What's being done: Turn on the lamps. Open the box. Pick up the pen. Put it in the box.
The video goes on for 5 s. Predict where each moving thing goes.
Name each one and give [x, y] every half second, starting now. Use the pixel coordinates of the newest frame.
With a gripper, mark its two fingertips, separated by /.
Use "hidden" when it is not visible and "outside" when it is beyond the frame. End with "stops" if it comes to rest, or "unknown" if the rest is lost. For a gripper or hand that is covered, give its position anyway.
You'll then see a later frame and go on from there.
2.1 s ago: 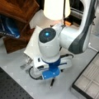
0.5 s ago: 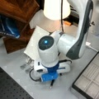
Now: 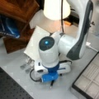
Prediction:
black pen with silver tip: [54, 79] [54, 79] [53, 79] [53, 78] [57, 76] [62, 71] [67, 66] [73, 64] [80, 64] [88, 65] [97, 69]
gripper: [47, 78]/[61, 75] [48, 78]/[57, 76] [52, 77]/[53, 77] [52, 77]/[54, 77] [56, 73]/[58, 73] [59, 70]/[61, 70] [65, 63]/[68, 64] [71, 62]/[73, 62] [78, 59]/[80, 60] [90, 61]/[92, 62] [97, 63]/outside

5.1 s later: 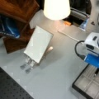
black pen with silver tip: [97, 69] [97, 77] [97, 81] [97, 82] [97, 80] [97, 81] [97, 83] stops
gripper: outside outside outside outside outside outside [97, 74]/outside [94, 71]/outside [91, 64]/outside [83, 55]/outside [72, 48]/[87, 56]

